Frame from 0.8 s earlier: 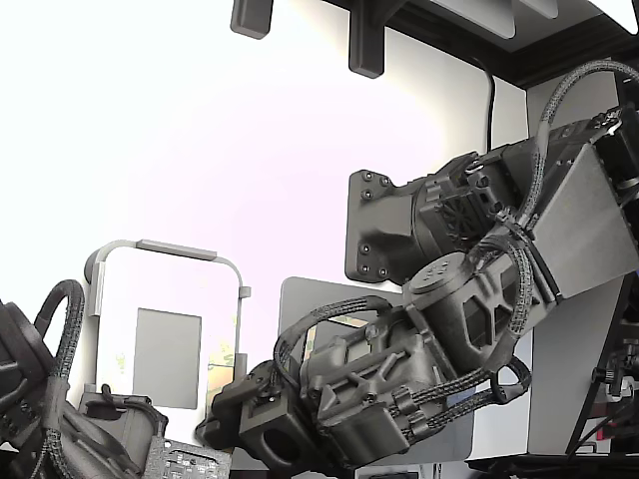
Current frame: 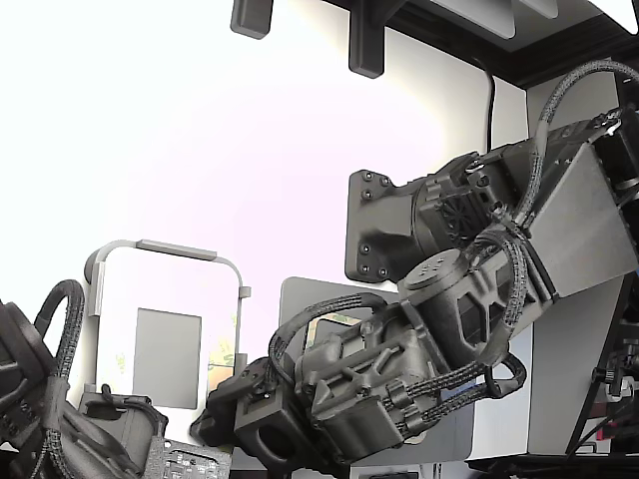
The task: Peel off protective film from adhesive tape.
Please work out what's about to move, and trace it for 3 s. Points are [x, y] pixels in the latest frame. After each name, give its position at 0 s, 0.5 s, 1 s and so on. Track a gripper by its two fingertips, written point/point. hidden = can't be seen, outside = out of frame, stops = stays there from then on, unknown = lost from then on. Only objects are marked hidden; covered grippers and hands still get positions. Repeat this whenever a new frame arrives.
right gripper: [190, 431]/[194, 427] [187, 428]/[192, 424] [187, 423]/[193, 418] [199, 406]/[207, 399] [257, 359]/[267, 340] [284, 212]/[290, 260] [294, 143]/[291, 188]

